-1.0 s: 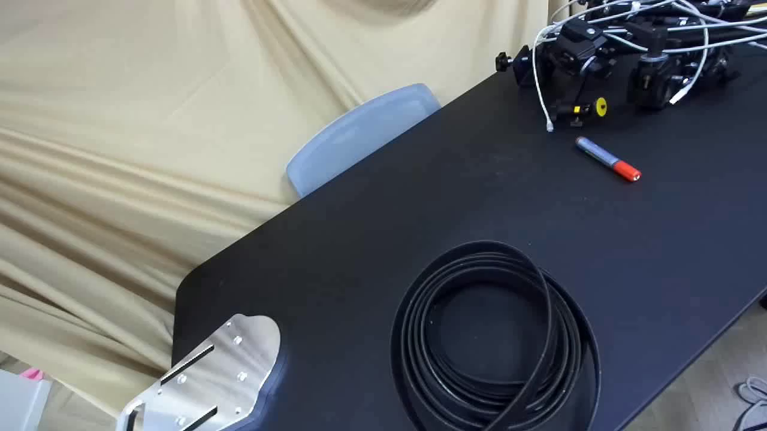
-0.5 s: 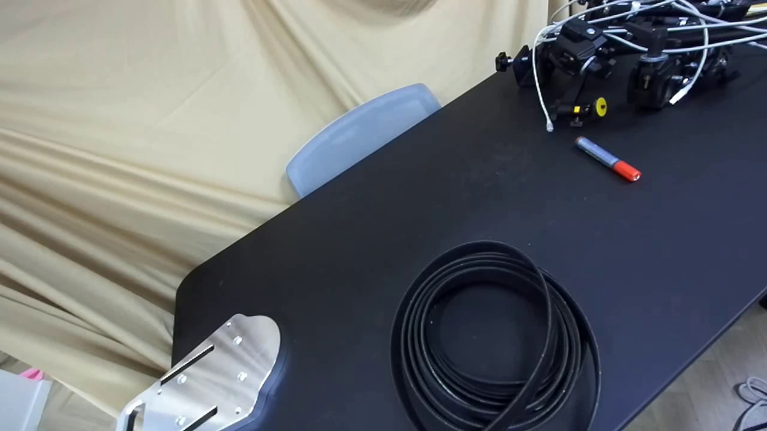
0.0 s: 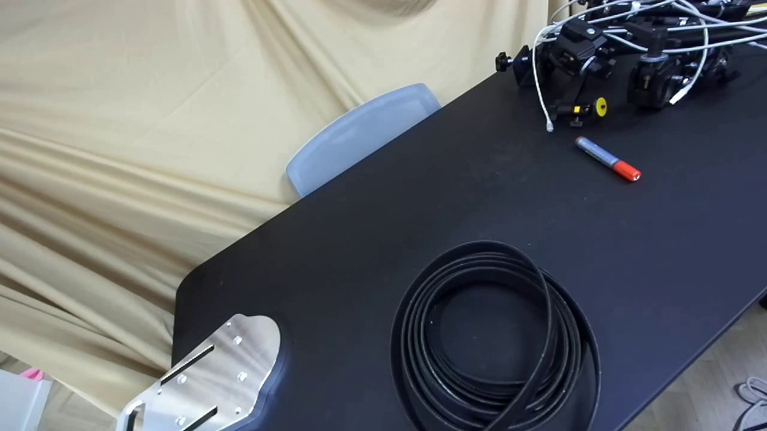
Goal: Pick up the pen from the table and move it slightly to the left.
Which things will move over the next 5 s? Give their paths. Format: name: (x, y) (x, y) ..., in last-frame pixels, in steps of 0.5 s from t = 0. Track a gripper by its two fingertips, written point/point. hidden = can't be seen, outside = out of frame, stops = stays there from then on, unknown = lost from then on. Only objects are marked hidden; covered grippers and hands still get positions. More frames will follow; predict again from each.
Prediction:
marker pen with red cap: (608, 159) (608, 159) (608, 159) (608, 159) (608, 159) (608, 159) (608, 159) (608, 159) (614, 156) (604, 149) (566, 136)
black robot gripper: outside outside outside (630, 133)/(718, 95) (628, 135)/(713, 99) (627, 152)/(696, 120) (619, 164)/(676, 136) (610, 165)/(649, 149) (615, 162)/(627, 155) (604, 156)/(616, 148) (565, 145)/(575, 136)

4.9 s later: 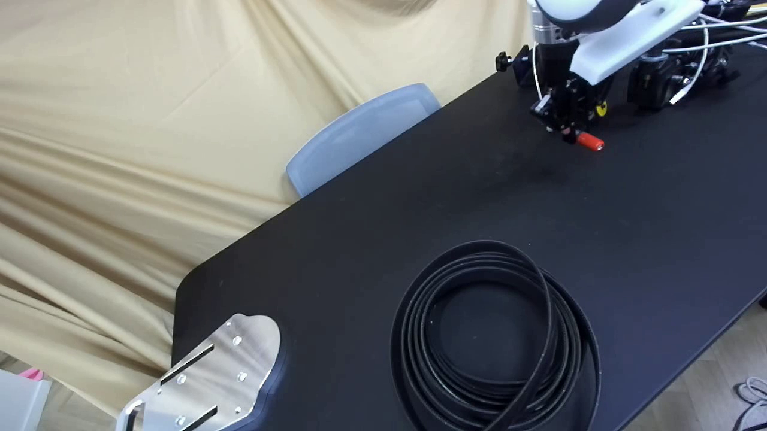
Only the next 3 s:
marker pen with red cap: (570, 133) (536, 158) (501, 183) (484, 208) (482, 224) (481, 223) (474, 228)
black robot gripper: (569, 141)/(580, 133) (535, 166)/(545, 157) (500, 191)/(510, 182) (485, 217)/(494, 207) (484, 232)/(493, 223) (473, 229)/(502, 216) (461, 228)/(501, 195)

